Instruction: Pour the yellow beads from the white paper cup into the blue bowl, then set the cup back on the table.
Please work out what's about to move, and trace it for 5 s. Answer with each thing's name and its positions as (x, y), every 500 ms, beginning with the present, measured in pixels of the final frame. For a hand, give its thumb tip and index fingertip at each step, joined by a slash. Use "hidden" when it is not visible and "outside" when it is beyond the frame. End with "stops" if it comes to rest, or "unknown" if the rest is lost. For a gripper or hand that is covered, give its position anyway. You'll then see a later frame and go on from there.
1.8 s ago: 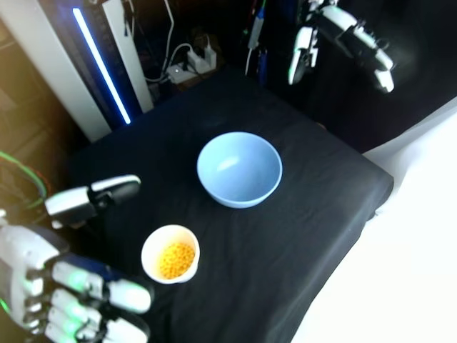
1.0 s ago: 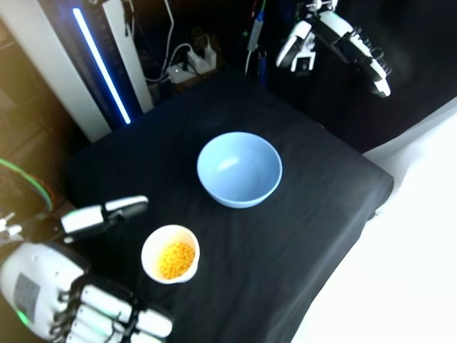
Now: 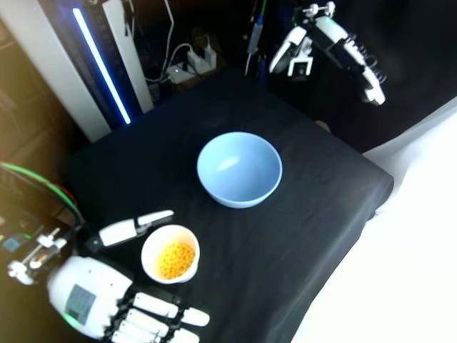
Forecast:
white paper cup: (171, 255) (171, 250) (171, 245) (175, 236) (183, 225) (197, 209) (212, 191) (214, 193) hidden (217, 188) (222, 183)
yellow beads: (176, 260) (176, 256) (175, 251) (177, 244) (181, 235) hidden hidden hidden hidden hidden hidden
left robot hand: (172, 215)/(207, 317) (176, 213)/(206, 297) (179, 210)/(206, 278) (183, 204)/(209, 262) (186, 195)/(215, 247) (197, 182)/(228, 227) (208, 169)/(243, 204) (214, 167)/(247, 194) (219, 161)/(253, 179) (221, 160)/(256, 172) (223, 158)/(261, 168)
right robot hand: (272, 71)/(373, 102) (271, 73)/(370, 104) (270, 74)/(367, 106) (270, 76)/(367, 107) (271, 77)/(368, 108) (271, 78)/(368, 109) (271, 79)/(366, 110) (269, 80)/(366, 111) (266, 82)/(362, 117) (263, 84)/(361, 119) (261, 87)/(358, 120)

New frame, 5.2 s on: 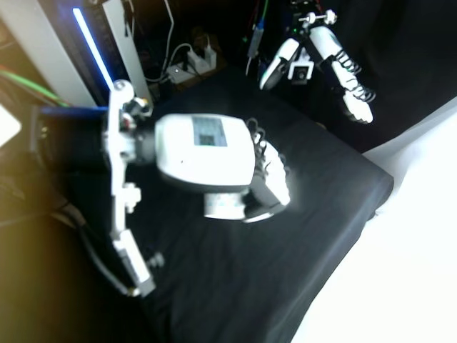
white paper cup: (226, 182) (229, 189) (229, 191) (229, 193) (228, 194) (229, 193) (229, 193) (230, 192) (221, 197) (196, 211) (176, 239)
left robot hand: (225, 157)/(263, 166) (225, 165)/(264, 171) (225, 169)/(264, 173) (223, 171)/(264, 174) (223, 171)/(264, 175) (223, 171)/(264, 174) (223, 171)/(264, 174) (223, 171)/(265, 172) (217, 172)/(259, 180) (194, 181)/(235, 204) (184, 207)/(214, 249)
right robot hand: (262, 89)/(358, 120) (263, 92)/(356, 121) (262, 93)/(354, 121) (262, 94)/(353, 123) (260, 94)/(352, 124) (260, 94)/(351, 124) (260, 94)/(351, 125) stops

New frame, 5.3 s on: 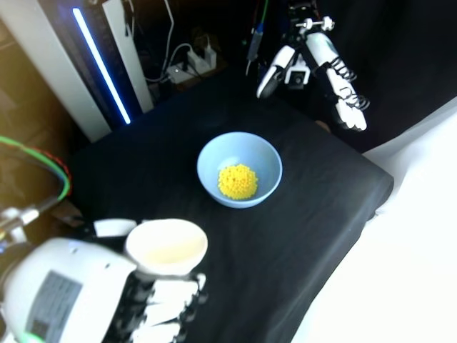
white paper cup: (166, 257) (170, 264) (173, 272) (174, 283) (171, 285) (170, 287) (174, 286) (176, 283) (182, 279) (199, 273) (213, 267)
left robot hand: (181, 224)/(203, 278) (190, 230)/(210, 284) (197, 237)/(214, 291) (197, 248)/(208, 299) (194, 251)/(207, 300) (192, 256)/(210, 309) (190, 260)/(222, 328) (194, 243)/(228, 337) (195, 231)/(226, 341) (190, 225)/(218, 342) (177, 215)/(202, 342)
right robot hand: (259, 97)/(348, 128) (258, 97)/(347, 128) (256, 97)/(345, 129) (251, 101)/(338, 134) (250, 101)/(338, 135) (250, 101)/(337, 136) (248, 99)/(336, 136) (247, 99)/(336, 136) (247, 98)/(337, 135) stops

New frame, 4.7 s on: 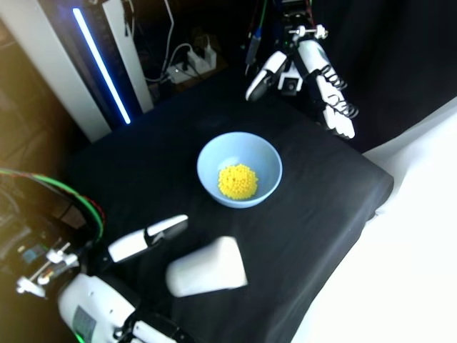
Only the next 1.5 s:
white paper cup: (208, 269) (217, 266) stops
left robot hand: (187, 221)/(213, 342) (170, 211)/(195, 342) (134, 178)/(133, 334) (92, 139)/(61, 324)

